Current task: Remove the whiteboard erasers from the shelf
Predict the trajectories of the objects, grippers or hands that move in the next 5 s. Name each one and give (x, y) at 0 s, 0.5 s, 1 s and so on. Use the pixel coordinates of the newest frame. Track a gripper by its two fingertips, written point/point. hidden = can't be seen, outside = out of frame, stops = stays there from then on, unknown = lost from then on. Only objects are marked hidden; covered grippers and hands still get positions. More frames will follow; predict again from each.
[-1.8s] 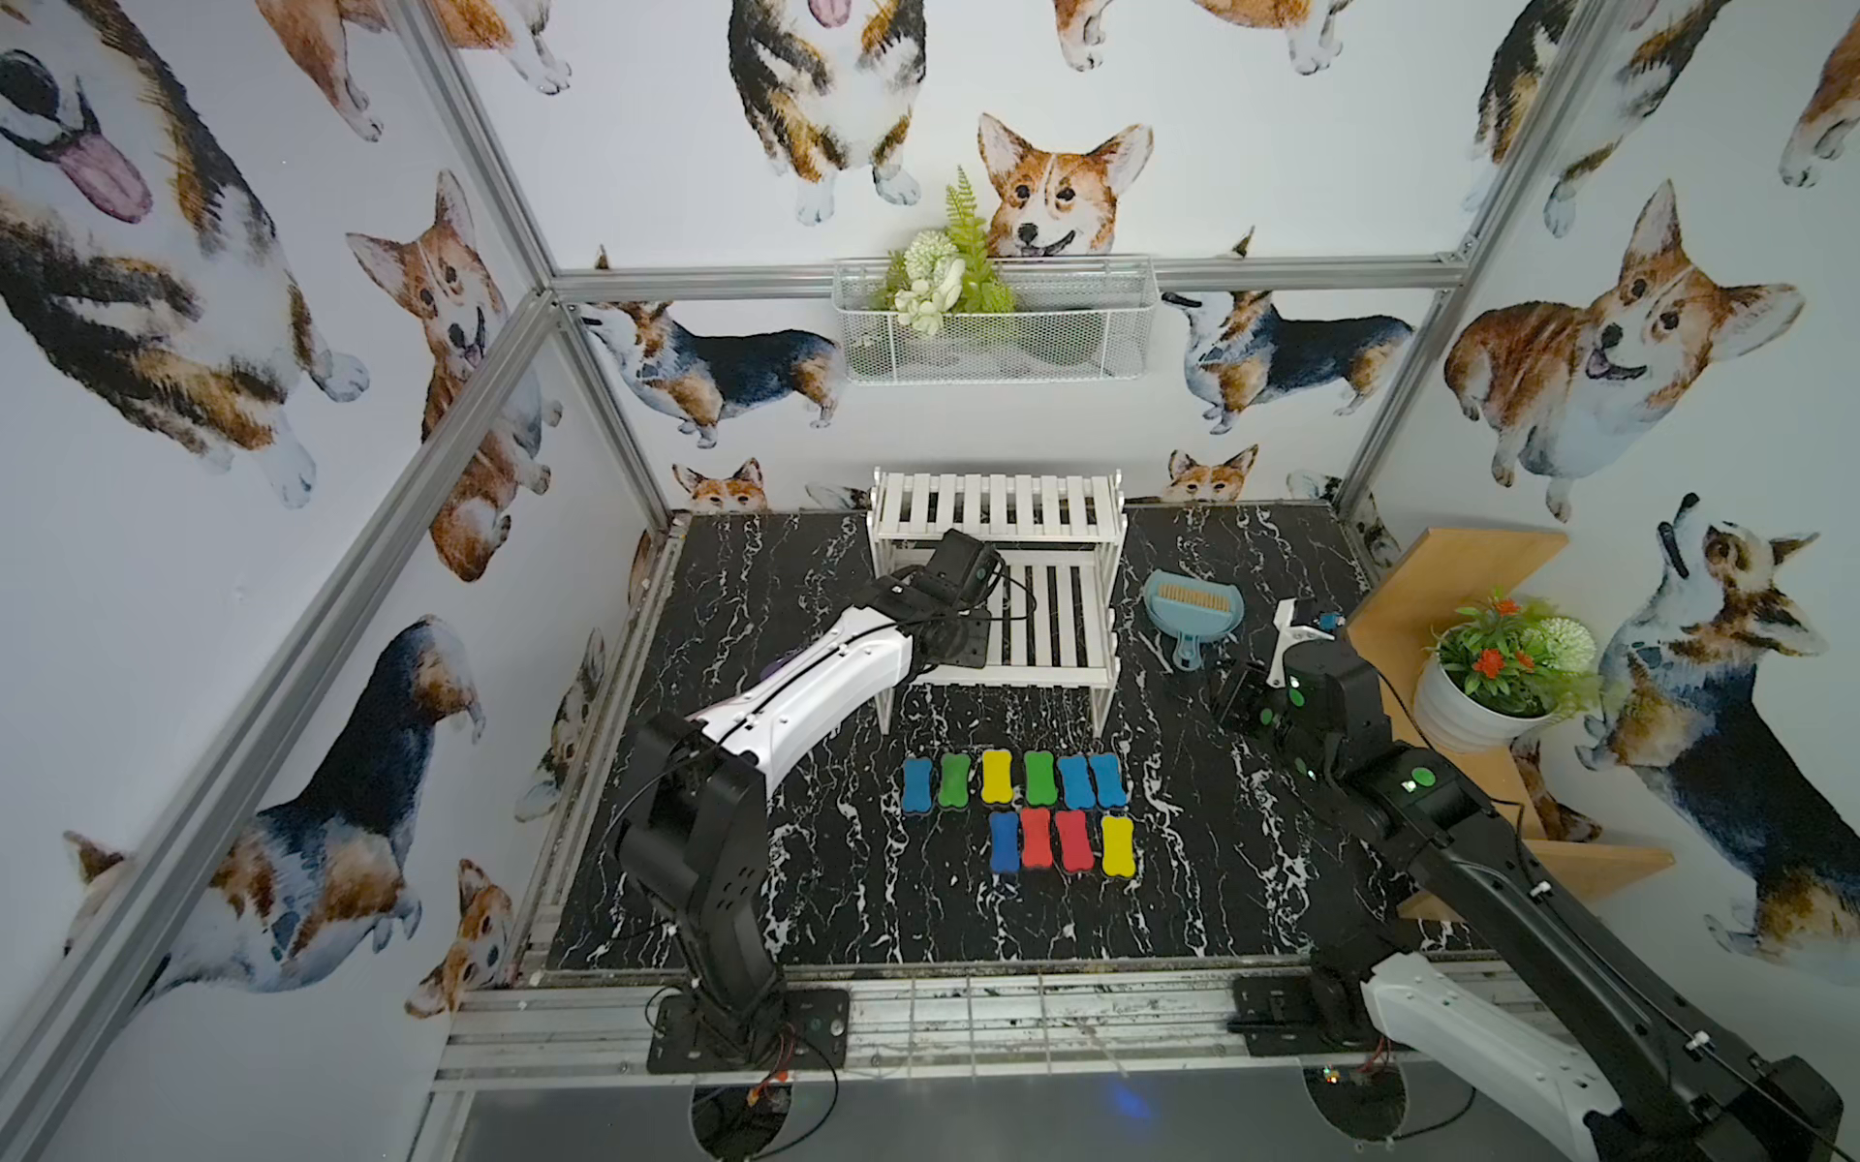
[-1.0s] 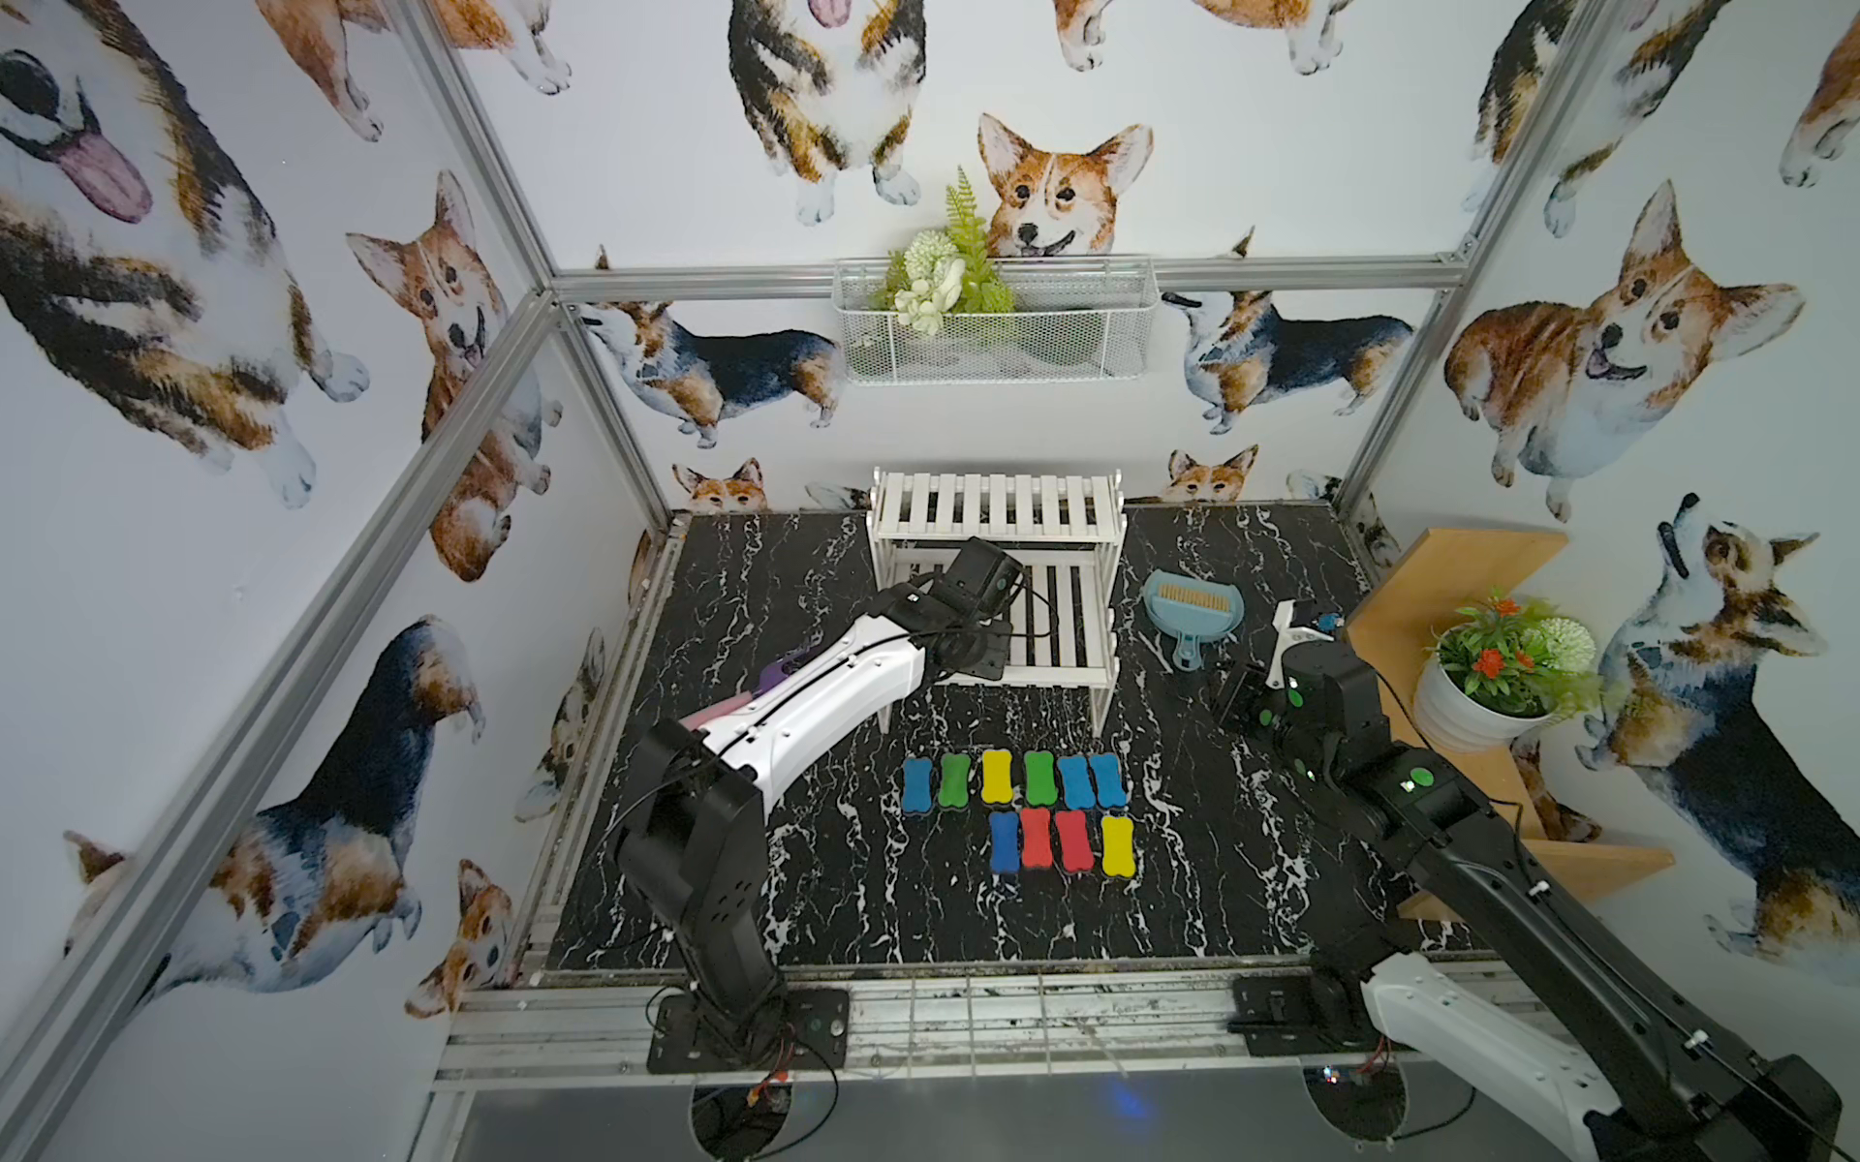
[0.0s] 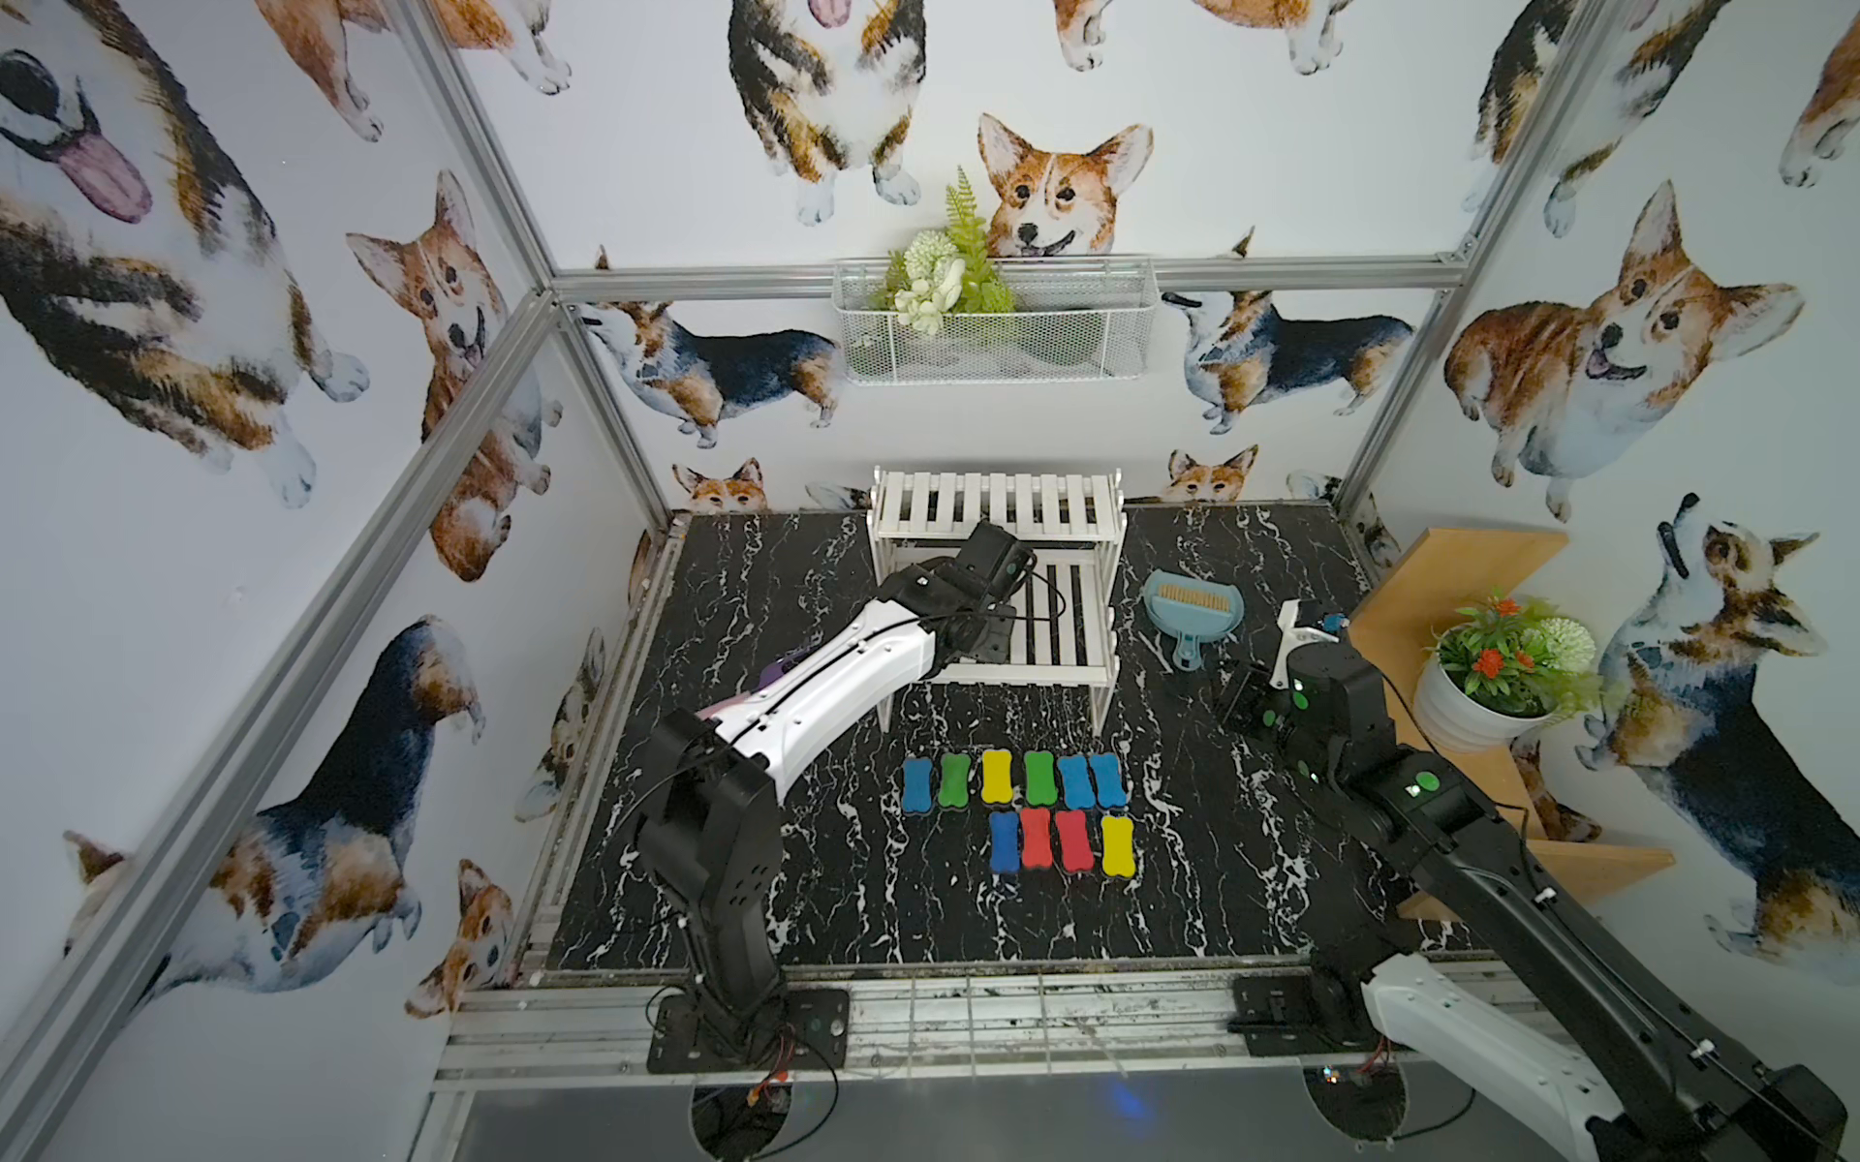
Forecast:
red eraser: hidden hidden (966, 647) (962, 651) (962, 651) (962, 651) (962, 651) (968, 648) (978, 639) (985, 652) (995, 684)
left gripper: (976, 630)/(994, 659) (971, 667)/(992, 699) (967, 669)/(980, 709) (966, 631)/(960, 680) (968, 633)/(961, 679) (968, 630)/(959, 676) (968, 630)/(959, 674) (974, 630)/(965, 674) (974, 623)/(969, 662) (976, 638)/(975, 674) (979, 670)/(981, 702)
right gripper: (1215, 706)/(1235, 668) (1217, 710)/(1237, 672) (1217, 712)/(1237, 674) (1215, 711)/(1235, 673) (1215, 709)/(1235, 671) (1215, 709)/(1235, 671) (1215, 709)/(1235, 671) (1215, 709)/(1235, 671) (1203, 713)/(1220, 674) (1141, 716)/(1149, 677) (1052, 717)/(1048, 682)

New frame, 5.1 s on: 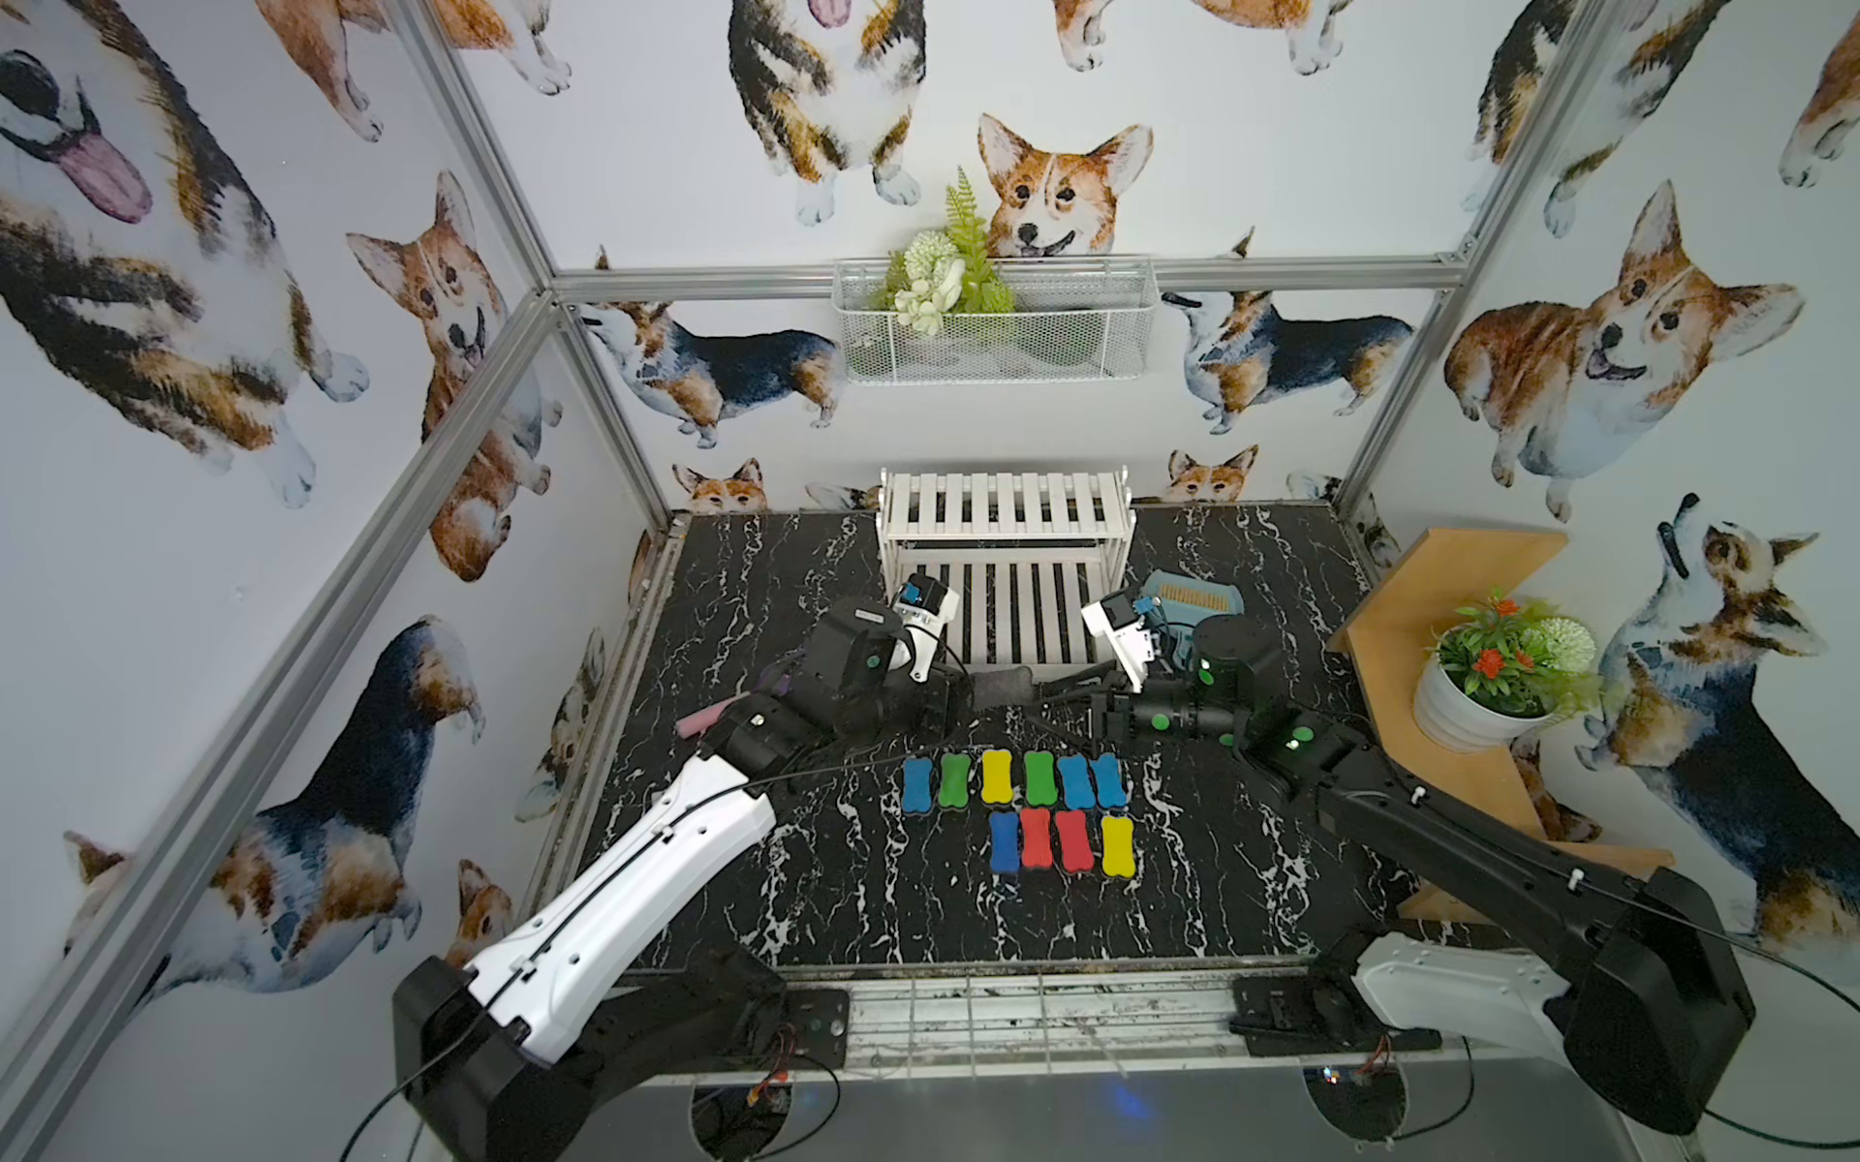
red eraser: (997, 688) (995, 695) (986, 738) (976, 819) hidden (968, 851) hidden (971, 871) (968, 862) (965, 851) hidden
left gripper: (979, 674)/(982, 706) (976, 684)/(980, 713) (936, 675)/(939, 714) (859, 655)/(862, 713) (857, 658)/(860, 716) (859, 661)/(862, 719) (867, 679)/(870, 733) (856, 668)/(859, 720) stops
right gripper: (1040, 718)/(1035, 683) (1018, 718)/(1018, 686) (997, 752)/(1001, 726) (970, 847)/(983, 821) (959, 872)/(979, 846) (955, 870)/(979, 844) (955, 878)/(979, 852) (965, 902)/(988, 872) (961, 897)/(987, 869) (953, 882)/(982, 859) (952, 869)/(982, 847)

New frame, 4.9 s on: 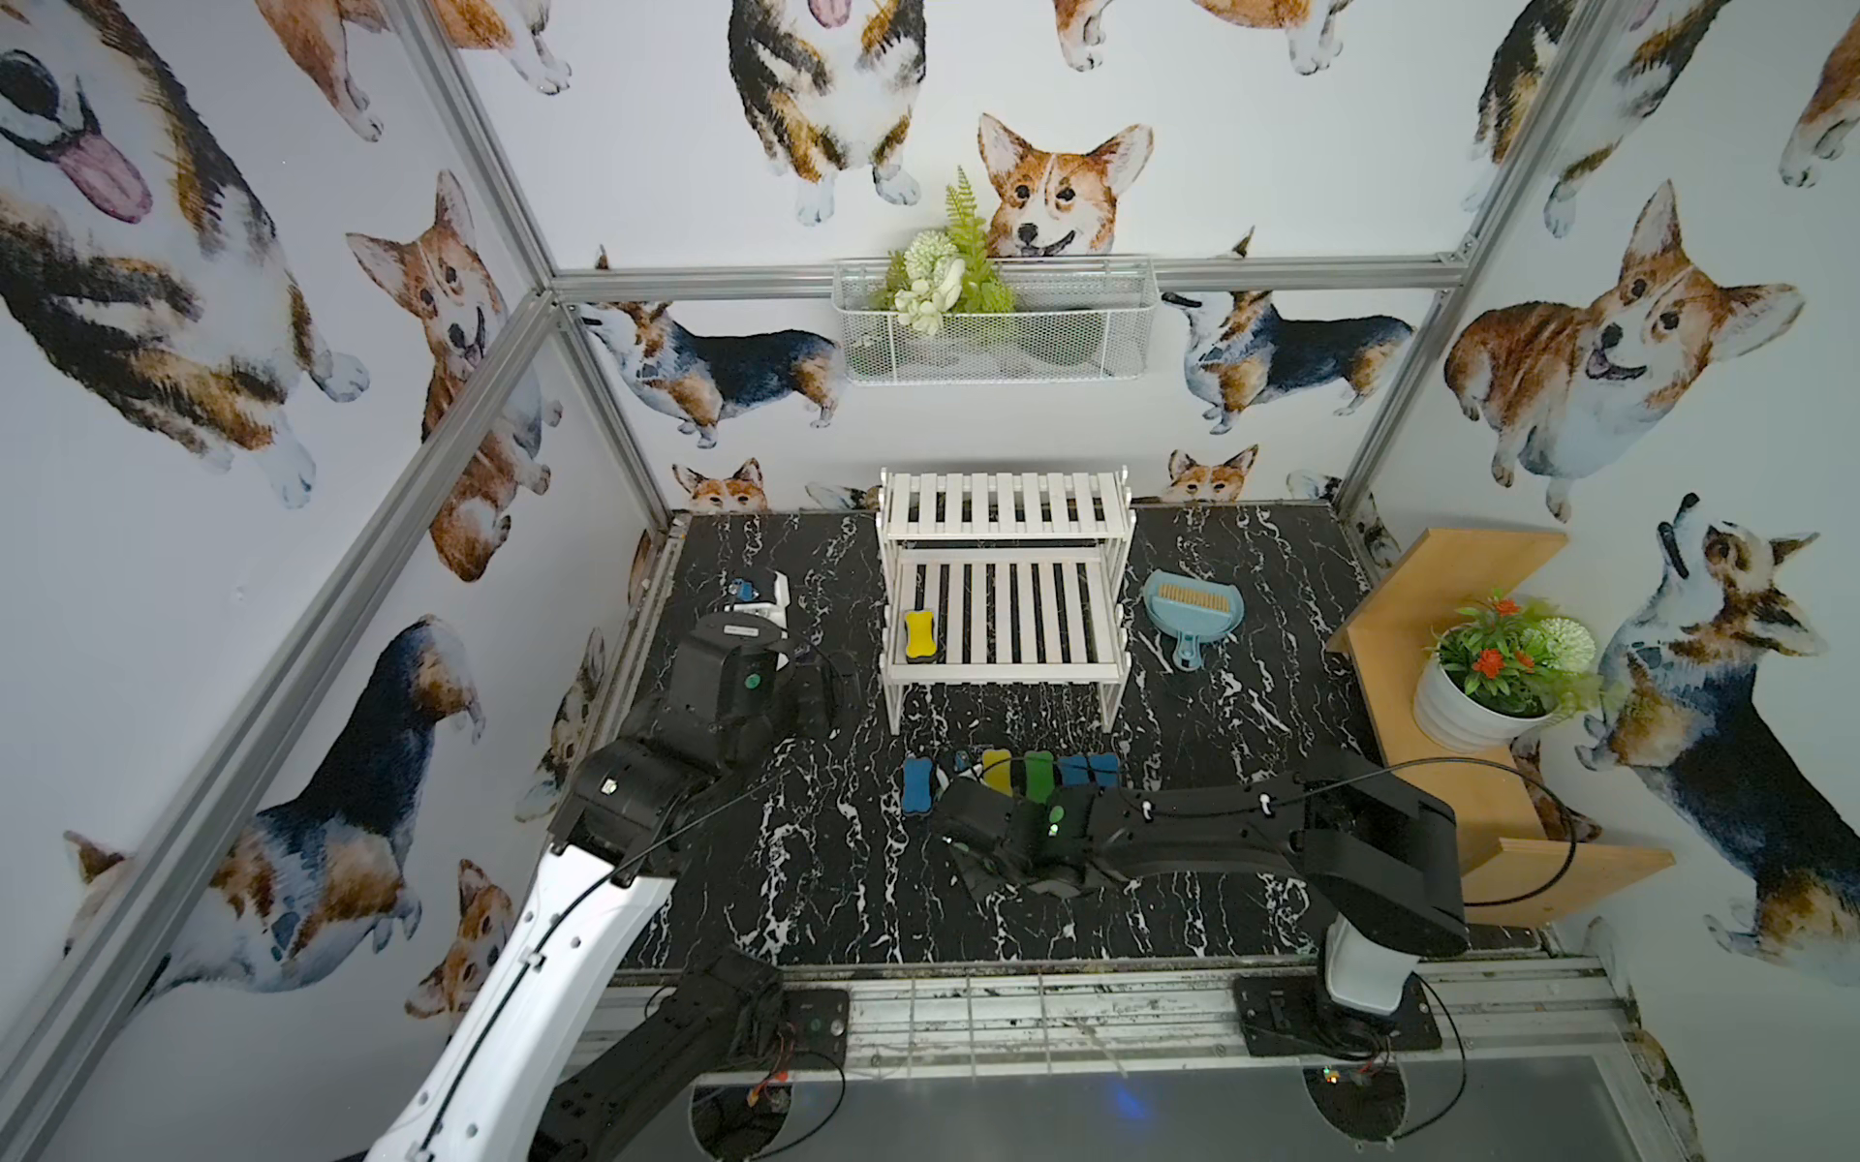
yellow eraser: (921, 633) (921, 633) (921, 633) hidden hidden (927, 625) (914, 658) (901, 687) (896, 684) (888, 688) (891, 708)
left gripper: (852, 668)/(854, 720) (856, 685)/(860, 738) (847, 683)/(854, 738) (832, 686)/(841, 738) (834, 686)/(843, 740) (838, 694)/(845, 748) (857, 696)/(869, 744) (871, 683)/(891, 730) stops
right gripper: (953, 874)/(982, 851) (940, 815)/(974, 800) (918, 705)/(951, 691) (903, 662)/(941, 651) (904, 653)/(939, 641) (914, 649)/(942, 636) (910, 681)/(933, 667) (900, 711)/(921, 697) (897, 712)/(920, 695) (908, 728)/(922, 701) (958, 745)/(955, 703)

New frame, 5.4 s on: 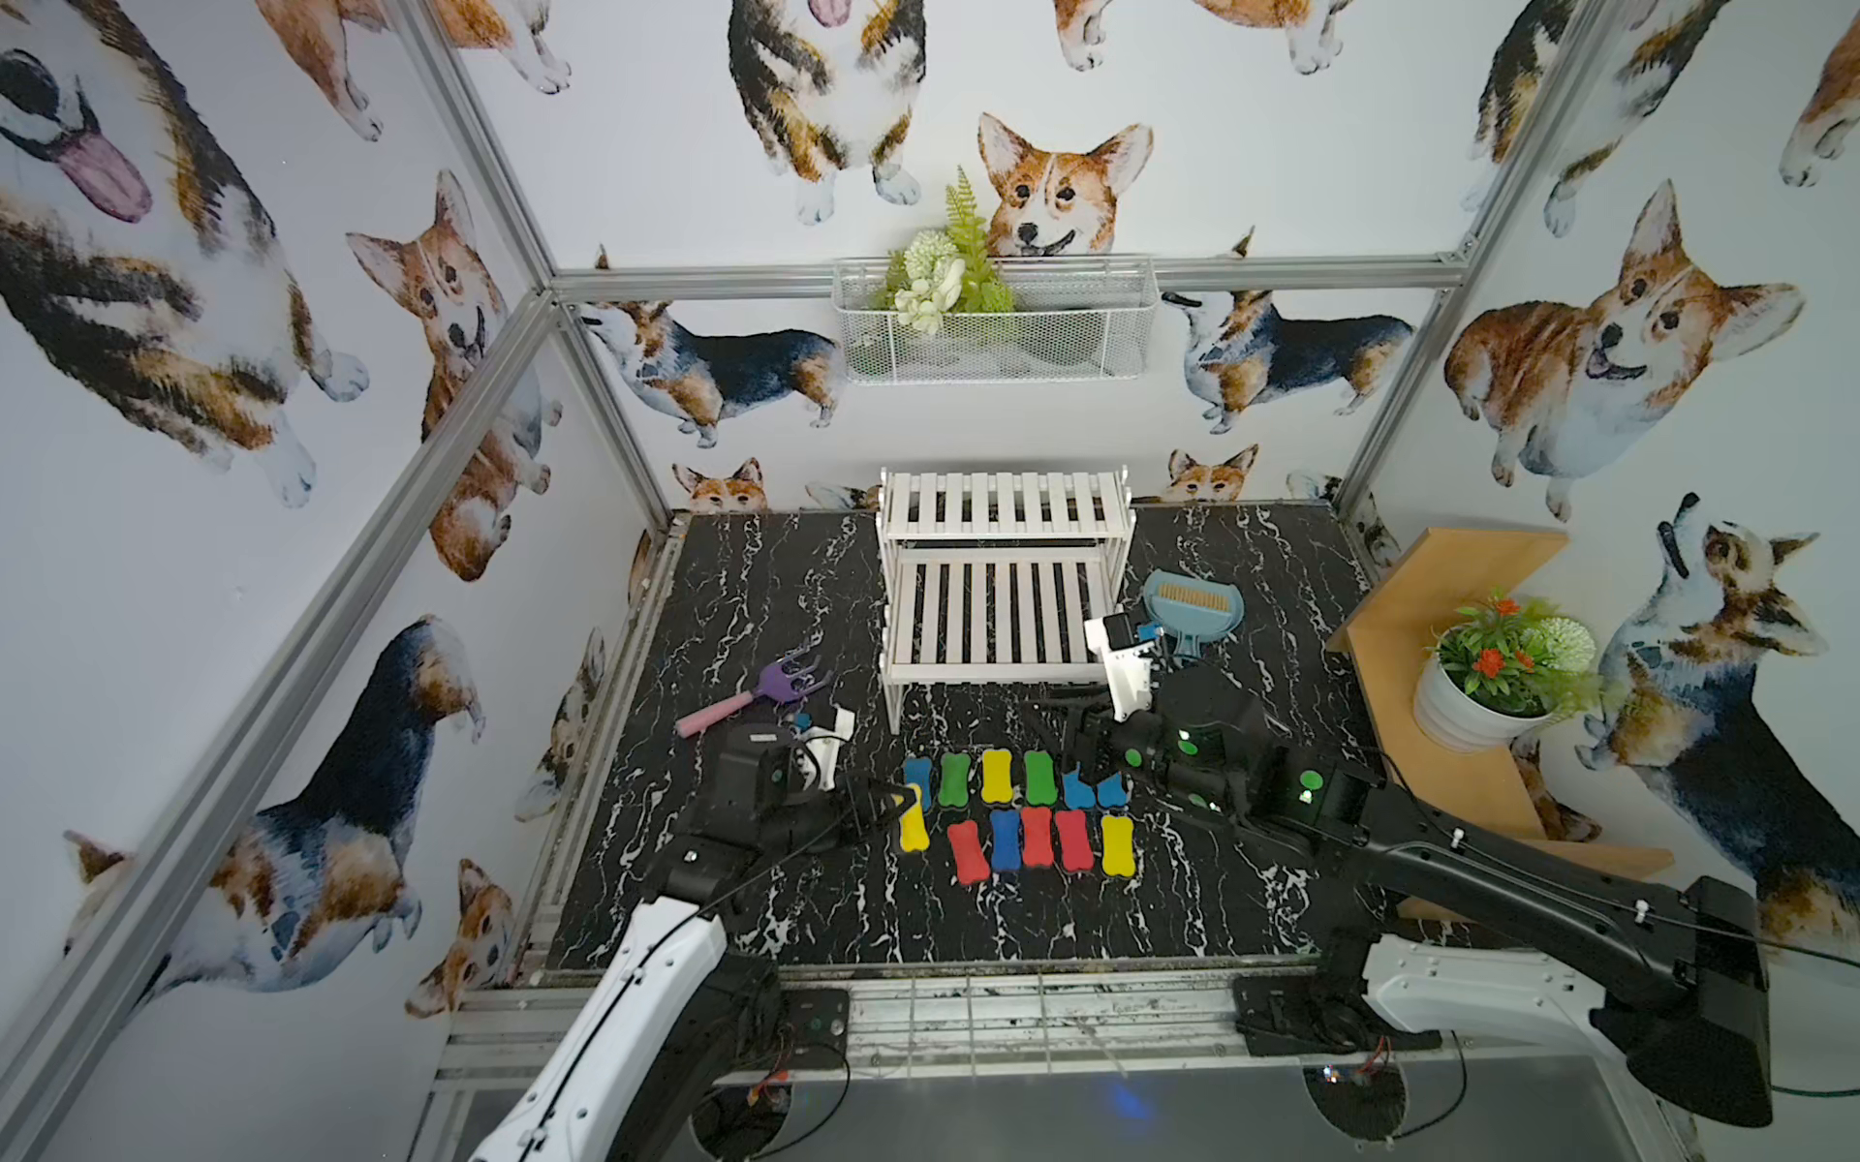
left gripper: (898, 793)/(901, 822) (910, 825)/(911, 856) (903, 818)/(908, 854) (892, 801)/(903, 842) (881, 784)/(898, 831) (845, 739)/(870, 792) (800, 680)/(830, 737) (786, 673)/(818, 733) stops
right gripper: (1058, 752)/(1055, 703) (1012, 786)/(1006, 747) (986, 810)/(981, 773) (965, 830)/(961, 795) (945, 851)/(942, 816) (923, 849)/(914, 811) (883, 841)/(874, 803) (868, 863)/(857, 825) (855, 885)/(840, 849) (871, 865)/(856, 827) (878, 855)/(861, 817)

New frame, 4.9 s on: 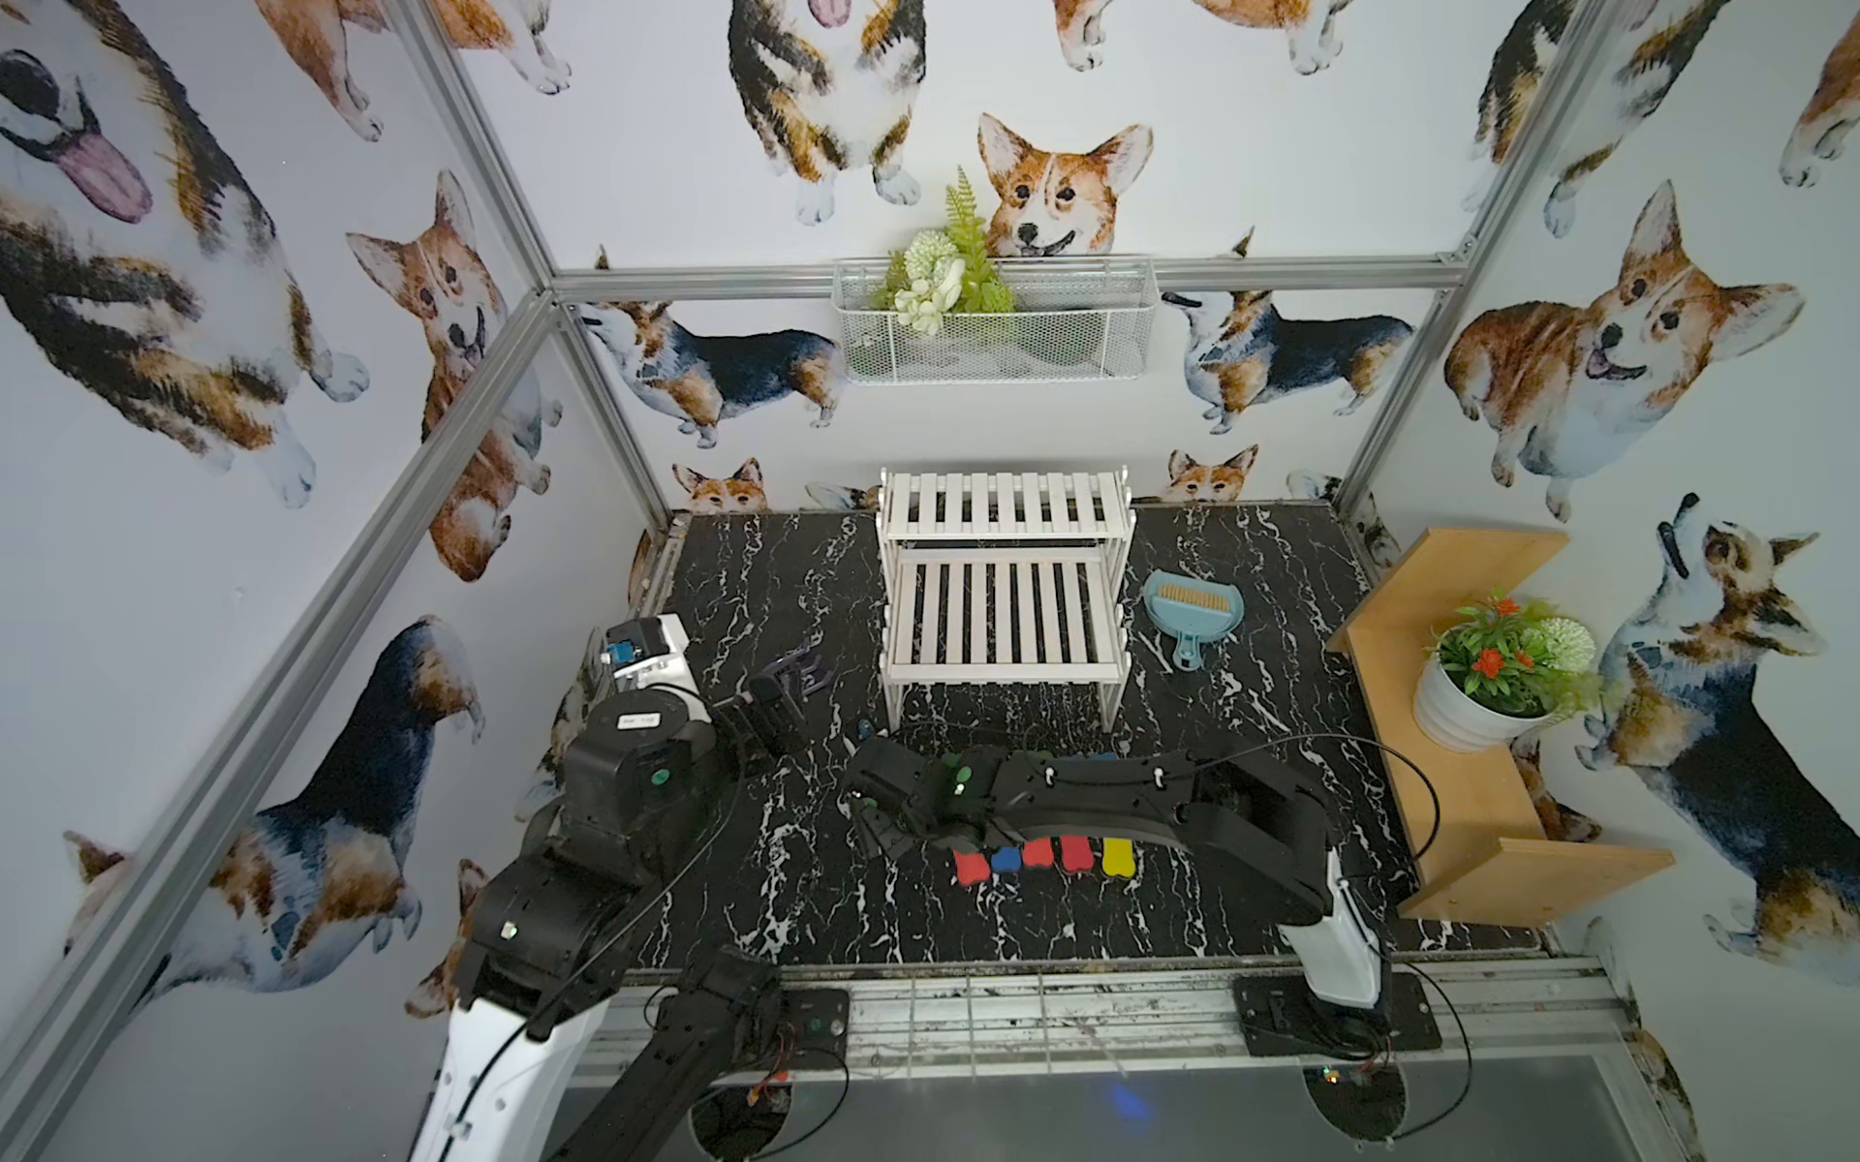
yellow eraser: hidden hidden hidden (825, 831) (820, 834) (846, 857) (911, 850) (936, 839) stops
right gripper: (881, 851)/(863, 813) (871, 864)/(853, 826) (877, 856)/(861, 818) (853, 867)/(842, 830) (817, 857)/(817, 822) (860, 880)/(843, 845) (921, 878)/(906, 843) (949, 859)/(930, 824) (1002, 810)/(982, 768) (1164, 737)/(1157, 699) (1231, 754)/(1231, 719)

